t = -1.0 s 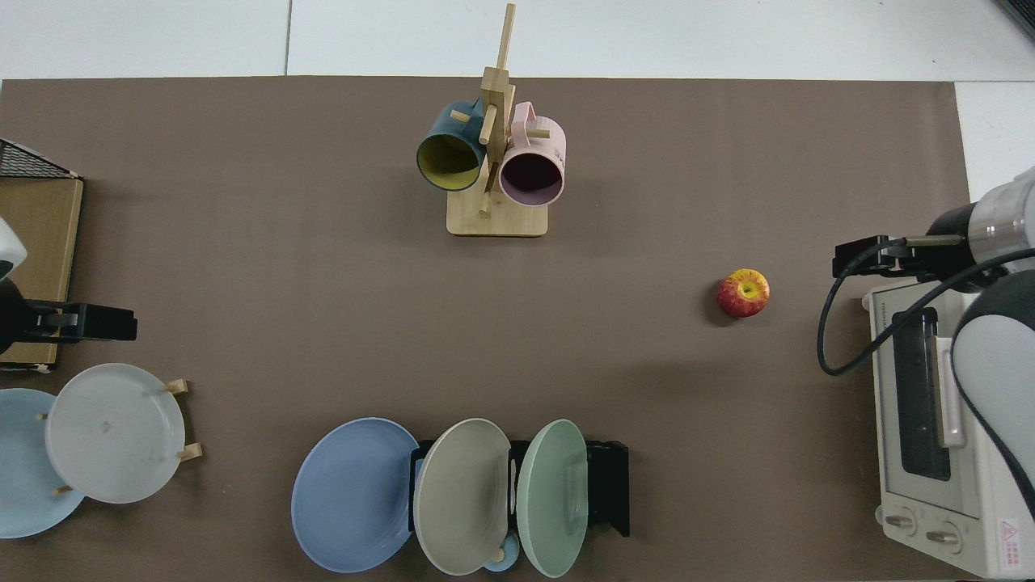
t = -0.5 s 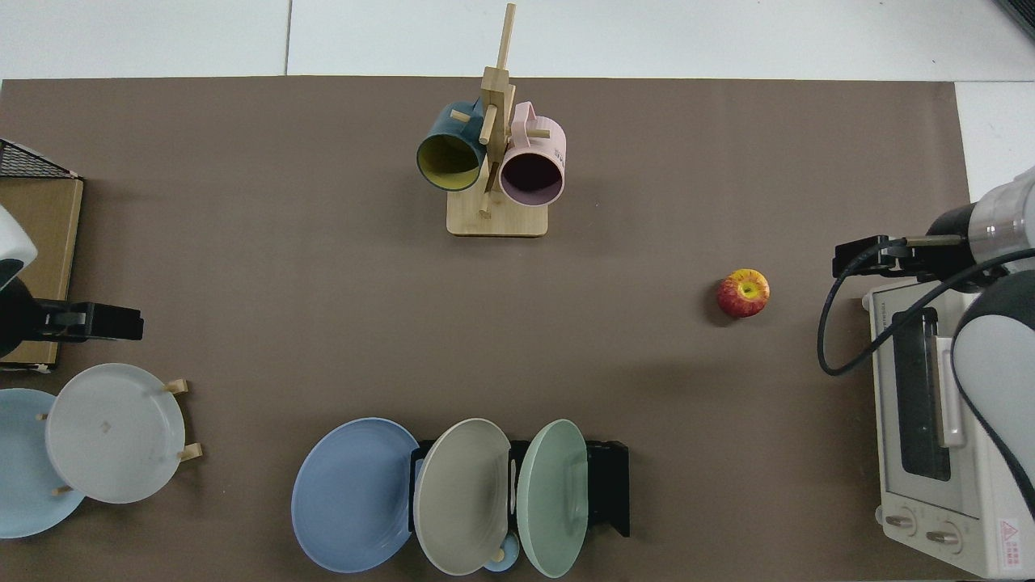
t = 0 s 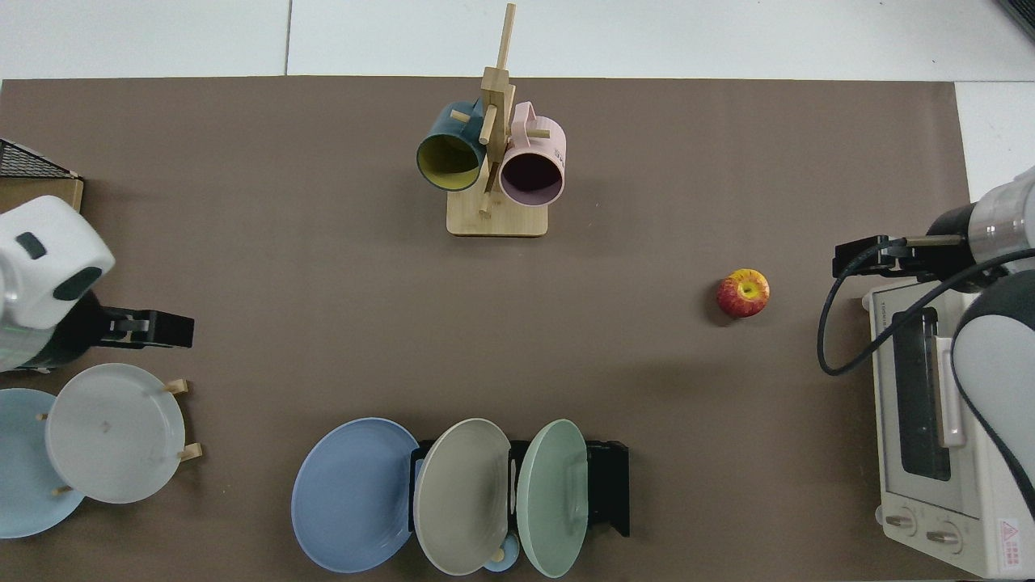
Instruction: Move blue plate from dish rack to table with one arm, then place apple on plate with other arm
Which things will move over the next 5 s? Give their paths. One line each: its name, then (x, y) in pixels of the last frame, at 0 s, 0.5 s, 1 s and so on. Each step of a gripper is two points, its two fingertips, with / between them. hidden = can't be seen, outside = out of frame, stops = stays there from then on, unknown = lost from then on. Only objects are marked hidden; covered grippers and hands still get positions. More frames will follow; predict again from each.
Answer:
blue plate: (354, 495) (354, 495) (354, 495) (354, 495) (356, 485) (338, 437) (334, 364) (390, 309) (464, 324) (492, 330) (489, 334)
red apple: (744, 293) (744, 293) (744, 293) (744, 293) (744, 293) (744, 293) (744, 293) (746, 290) (756, 274) (788, 278) (783, 287)
robot's left gripper: (179, 338)/(92, 336) (307, 410)/(224, 407) (330, 446)/(255, 443) (335, 456)/(273, 451) (304, 454)/(297, 453) (280, 434)/(274, 433) (245, 335)/(239, 335) (318, 305)/(313, 306) (424, 319)/(420, 320) (436, 331)/(432, 332) (434, 317)/(378, 327)
robot's right gripper: (919, 273)/(840, 269) (919, 273)/(840, 269) (919, 273)/(840, 269) (919, 273)/(840, 269) (893, 271)/(817, 269) (806, 266)/(743, 267) (776, 285)/(719, 285) (760, 296)/(712, 297) (764, 279)/(719, 280) (810, 273)/(758, 275) (822, 283)/(763, 286)

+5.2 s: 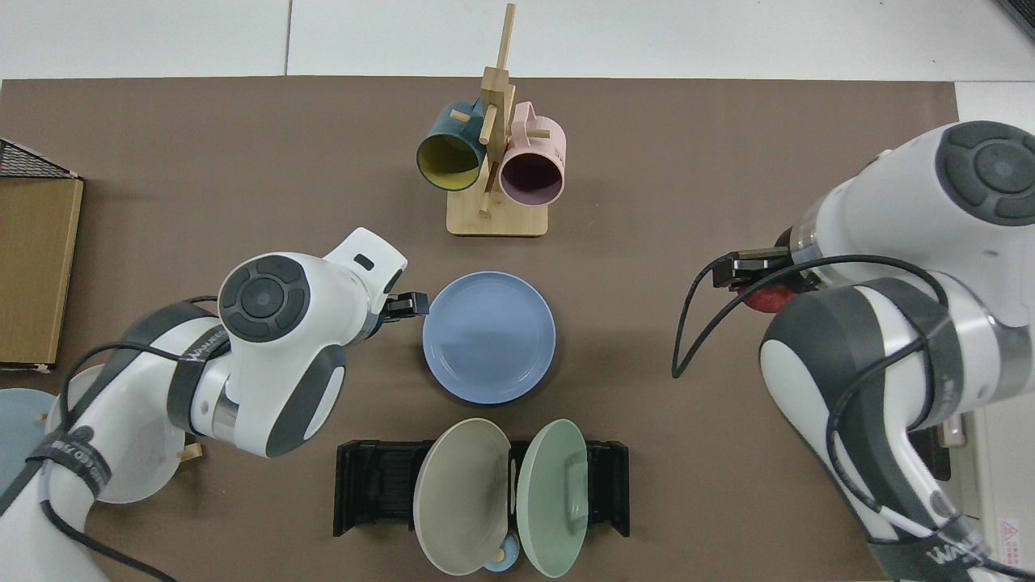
red apple: (771, 288) (655, 302) hidden hidden hidden (490, 336) stops
robot's left gripper: (413, 311)/(352, 320) (273, 309)/(194, 313) (169, 317)/(84, 322) (175, 306)/(90, 311) (181, 306)/(98, 310) (183, 304)/(99, 308) (151, 295)/(60, 300) (152, 310)/(62, 315) (156, 313)/(67, 318) stops
robot's right gripper: (793, 284)/(735, 285) (678, 299)/(620, 297) (580, 318)/(528, 312) (516, 332)/(470, 325) (509, 342)/(465, 336) (529, 328)/(471, 318) (652, 259)/(586, 245) (839, 220)/(770, 217) (893, 245)/(817, 243) (904, 252)/(825, 247) (904, 257)/(825, 249)

